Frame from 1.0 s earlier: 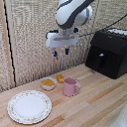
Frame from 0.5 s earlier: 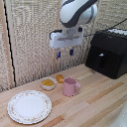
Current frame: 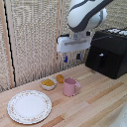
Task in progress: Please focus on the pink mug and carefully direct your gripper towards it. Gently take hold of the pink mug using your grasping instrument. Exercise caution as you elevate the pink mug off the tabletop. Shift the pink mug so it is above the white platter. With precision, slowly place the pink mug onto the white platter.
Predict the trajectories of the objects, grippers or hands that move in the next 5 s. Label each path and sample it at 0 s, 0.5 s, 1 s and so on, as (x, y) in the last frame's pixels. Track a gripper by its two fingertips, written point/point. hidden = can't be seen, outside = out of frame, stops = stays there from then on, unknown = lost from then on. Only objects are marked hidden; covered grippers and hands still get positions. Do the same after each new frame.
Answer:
pink mug: (70, 87) (70, 87) (70, 87) (70, 87) (70, 87) (71, 87) (70, 80) (69, 74) (62, 72) (49, 75) (36, 84)
gripper: (79, 59)/(68, 61) (81, 66)/(70, 68) (84, 73)/(74, 75) (83, 81)/(73, 84) (83, 85)/(73, 87) (80, 85)/(76, 86) (78, 82)/(77, 82) (77, 70)/(77, 71) (67, 69)/(67, 69) (53, 72)/(53, 72) (39, 78)/(38, 79)

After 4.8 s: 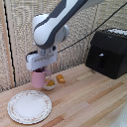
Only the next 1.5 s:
pink mug: (40, 78) (30, 92) (30, 102) (29, 101)
gripper: (44, 75)/(44, 75) (34, 87)/(34, 88) (35, 99)/(34, 100) (34, 96)/(32, 97)

